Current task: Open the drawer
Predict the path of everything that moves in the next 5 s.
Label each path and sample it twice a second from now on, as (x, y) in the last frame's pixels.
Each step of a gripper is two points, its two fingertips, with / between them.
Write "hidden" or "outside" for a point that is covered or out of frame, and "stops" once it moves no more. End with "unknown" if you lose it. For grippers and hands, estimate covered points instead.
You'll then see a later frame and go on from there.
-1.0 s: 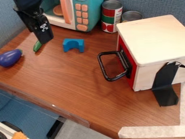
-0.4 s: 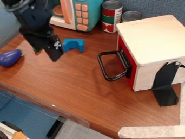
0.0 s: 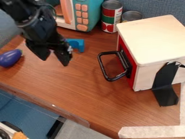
wooden drawer with red front and black handle: (150, 58) (150, 58) (150, 58) (150, 58) (150, 58) (148, 58) (142, 59) (131, 62) (123, 63) (116, 65) (112, 66)
black robot gripper: (44, 60)/(66, 66) (63, 66)/(85, 67) (82, 71)/(105, 68) (91, 72)/(113, 68) (97, 74)/(114, 71) (99, 77)/(106, 75) (91, 77)/(98, 76) (80, 78)/(88, 76) (72, 80)/(79, 78) (65, 81)/(72, 79) (61, 82)/(69, 80)

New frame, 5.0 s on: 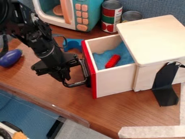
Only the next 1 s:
wooden drawer with red front and black handle: (112, 66) (108, 67) (107, 68)
black robot gripper: (61, 82)/(69, 80) (57, 83)/(64, 82) (54, 86)/(66, 84)

